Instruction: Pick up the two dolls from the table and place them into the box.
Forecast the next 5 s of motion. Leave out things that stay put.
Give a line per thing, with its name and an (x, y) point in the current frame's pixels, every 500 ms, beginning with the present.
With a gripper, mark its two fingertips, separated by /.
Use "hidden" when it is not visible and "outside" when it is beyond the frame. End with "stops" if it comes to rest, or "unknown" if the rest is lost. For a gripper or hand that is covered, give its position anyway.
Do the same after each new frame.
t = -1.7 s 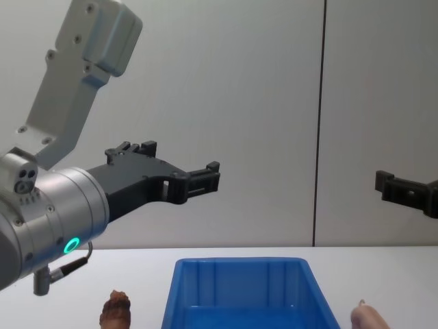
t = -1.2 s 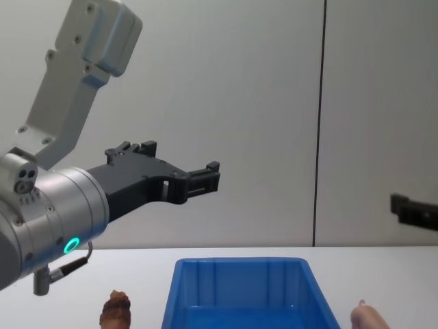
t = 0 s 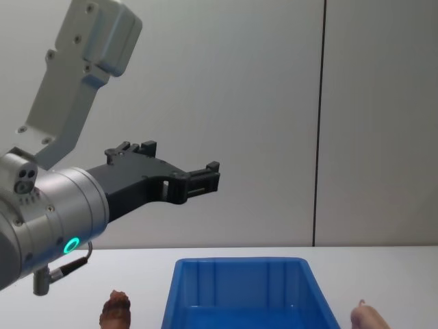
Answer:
blue plush doll: hidden hidden hidden (429, 281) (378, 255) (303, 259) hidden hidden hidden hidden hidden
robot's right gripper: outside outside outside (434, 320)/outside (376, 273)/(389, 265) (295, 280)/(305, 272) (259, 304)/(287, 278) (290, 304)/(329, 270) (341, 316)/(381, 286) outside/(409, 322) outside

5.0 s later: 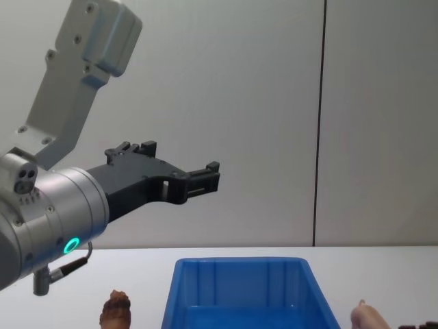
pink toy pig: (373, 324) (356, 289) (339, 253) (314, 232) (264, 273) (234, 313) stops
robot's left gripper: (155, 153)/(213, 174) (155, 153)/(213, 174) (155, 153)/(213, 174) (155, 153)/(213, 174) (155, 153)/(213, 174) (155, 153)/(213, 174) (155, 153)/(213, 174) (151, 156)/(209, 177) (99, 200)/(161, 218) (51, 267)/(115, 285) (50, 310)/outside
robot's right gripper: outside outside (363, 314)/(378, 304) (315, 250)/(330, 240) (271, 263)/(292, 248) (273, 276)/(311, 248) (327, 282)/(367, 254) (365, 294)/(404, 265) (376, 298)/(415, 268) (379, 299)/(419, 269) (380, 299)/(420, 269)

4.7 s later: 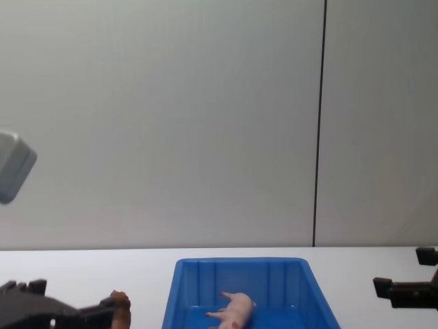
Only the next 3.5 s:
brown toy lion: (115, 320) (115, 320) (117, 319) (119, 319) (122, 292) (146, 233) (206, 246) (244, 312)
robot's left gripper: (44, 288)/(108, 307) (57, 320)/outside outside outside (105, 326)/outside (123, 244)/(138, 250) (197, 224)/(213, 230) (228, 220)/(263, 234)

